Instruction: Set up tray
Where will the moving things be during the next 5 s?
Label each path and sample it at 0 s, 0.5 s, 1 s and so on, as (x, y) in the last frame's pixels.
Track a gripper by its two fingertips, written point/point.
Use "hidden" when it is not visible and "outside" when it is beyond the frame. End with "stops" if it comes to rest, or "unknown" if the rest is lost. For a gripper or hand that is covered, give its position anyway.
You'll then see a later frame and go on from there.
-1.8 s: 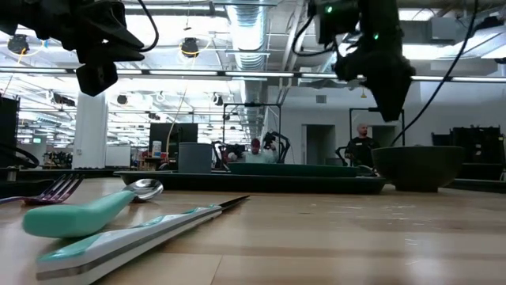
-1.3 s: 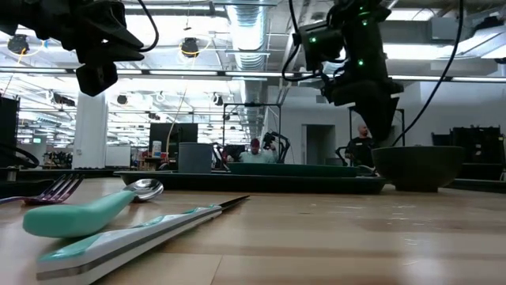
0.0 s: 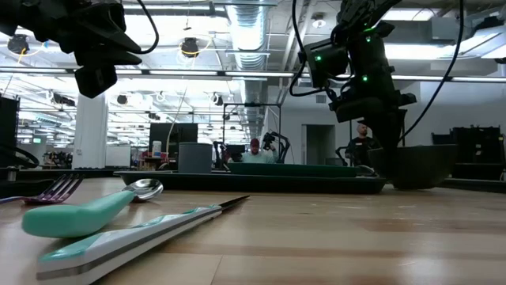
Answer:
dark green bowl: (413, 167) (414, 155) (346, 101) (327, 118) (307, 133) (304, 143) (301, 152) stops
robot's left gripper: (141, 60)/(140, 52) (142, 60)/(141, 52) (144, 62)/(143, 54) (144, 62)/(144, 54) (145, 63)/(145, 55) (145, 65)/(146, 58) (144, 68)/(144, 60) (144, 68)/(144, 60) (139, 64)/(139, 56) (145, 66)/(145, 58) (166, 28)/(166, 20)
robot's right gripper: (392, 152)/(393, 152) (392, 142)/(392, 142) (338, 81)/(338, 81) (335, 96)/(335, 96) (317, 112)/(317, 112) (304, 112)/(304, 112) (308, 136)/(308, 136) (307, 135)/(306, 136) (283, 97)/(282, 98) (280, 8)/(281, 13) outside

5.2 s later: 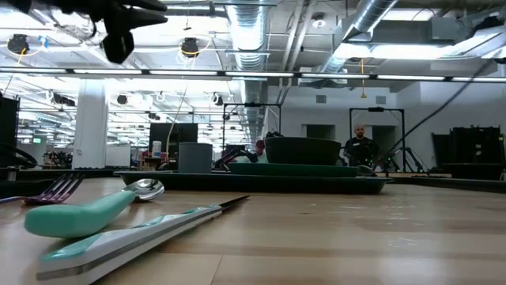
black cloth napkin with white tag: (14, 190) (14, 190) (14, 190) (14, 190) (14, 190) (14, 190) (14, 190) (14, 189) (29, 177) (86, 165) (143, 159)
purple metal fork: (20, 197) (20, 197) (20, 197) (20, 197) (20, 197) (20, 197) (20, 197) (20, 197) (20, 197) (41, 199) (48, 199)
robot's left gripper: (168, 19)/(168, 11) (118, 57)/(119, 53) (53, 104)/(48, 101) (26, 118)/(8, 119) (20, 143)/outside (1, 173)/outside (16, 192)/outside (17, 194)/(12, 195) (42, 175)/(42, 175) (125, 139)/(125, 139) (176, 129)/(176, 129)

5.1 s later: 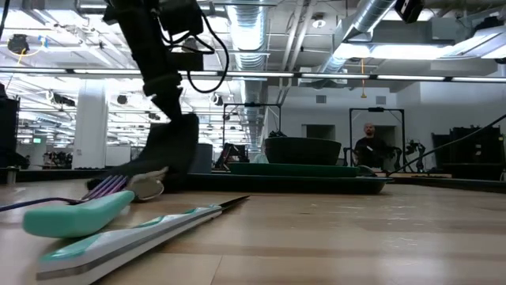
black cloth napkin with white tag: (154, 158) (173, 158) (188, 160) (187, 166) (186, 171) stops
robot's left gripper: (182, 128)/(182, 128) (192, 133)/(192, 133) (198, 145)/(198, 145) (201, 144)/(200, 145) (201, 142)/(200, 147) (198, 133)/(200, 138) (155, 114)/(163, 110) (94, 91)/(105, 87) (78, 94)/(94, 89) (50, 127)/(72, 120) outside/(18, 172)
robot's right gripper: outside outside outside outside outside outside outside (398, 28)/(396, 36) (410, 48)/(405, 55) (384, 42)/(378, 51) (376, 44)/(369, 53)

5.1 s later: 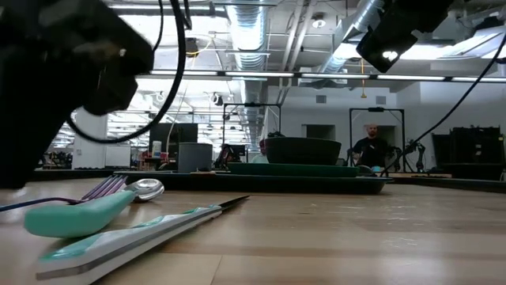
purple metal fork: (49, 199) (49, 199) (51, 199) (64, 177) (94, 137) (152, 102) (169, 134) (174, 168) (174, 170) stops
robot's left gripper: outside/(3, 192) outside outside outside (109, 130)/(109, 130) (158, 105)/(158, 105) (168, 139)/(168, 139) (169, 171)/(169, 171) (172, 171)/(172, 171) (170, 171)/(170, 171) (166, 171)/(172, 171)
robot's right gripper: (376, 44)/(369, 52) (376, 46)/(370, 54) (375, 46)/(369, 54) (369, 50)/(363, 58) (369, 53)/(364, 61) (372, 57)/(367, 64) (379, 65)/(373, 71) (373, 70)/(369, 77) stops

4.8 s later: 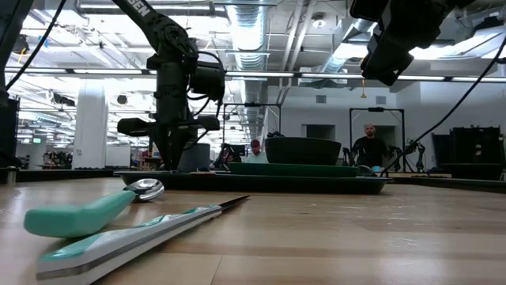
spoon with mint green handle: (95, 210) (95, 210) (95, 210) (95, 210) (95, 210) (95, 210) (95, 210) (95, 210) (81, 212) (90, 199) (142, 134)
robot's left gripper: (168, 171)/(171, 171) (164, 171)/(174, 170) (158, 161)/(168, 160) (149, 100)/(162, 95) (123, 83)/(140, 74) (124, 157)/(149, 147) (101, 186)/(127, 179) (104, 192)/(130, 185) (108, 226)/(135, 219) (116, 226)/(123, 224) (158, 143)/(163, 141)
robot's right gripper: (372, 71)/(368, 78) (372, 71)/(368, 78) (372, 71)/(368, 78) (372, 72)/(369, 79) (369, 73)/(367, 80) (369, 74)/(368, 82) (381, 76)/(378, 83) (383, 78)/(379, 85) (385, 80)/(382, 87) (386, 81)/(382, 88) (394, 88)/(390, 94)

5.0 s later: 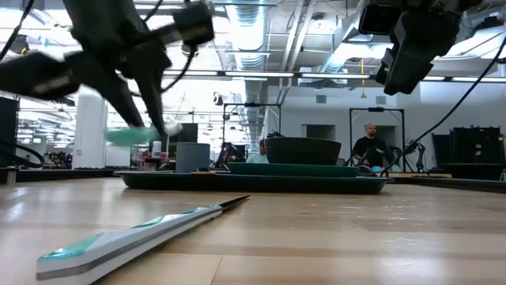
spoon with mint green handle: (142, 134) (175, 97) (180, 132) (185, 151) (187, 156) (187, 157) (187, 161) (189, 169) (190, 173) stops
robot's left gripper: (158, 143)/(163, 141) (177, 102)/(180, 101) (181, 132)/(183, 132) (190, 159)/(192, 158) (187, 160)/(189, 159) (187, 160)/(189, 159) (182, 160)/(193, 159) (204, 143)/(214, 140) (235, 65)/(249, 54) (214, 72)/(243, 55) (163, 194)/(202, 181)
robot's right gripper: (394, 88)/(390, 94) (395, 88)/(391, 94) (395, 89)/(392, 95) (395, 89)/(393, 96) (395, 89)/(392, 96) (394, 89)/(391, 96) (394, 89)/(391, 96) (394, 89)/(391, 96) (402, 92)/(399, 98) (419, 91)/(414, 98) (419, 91)/(414, 98)

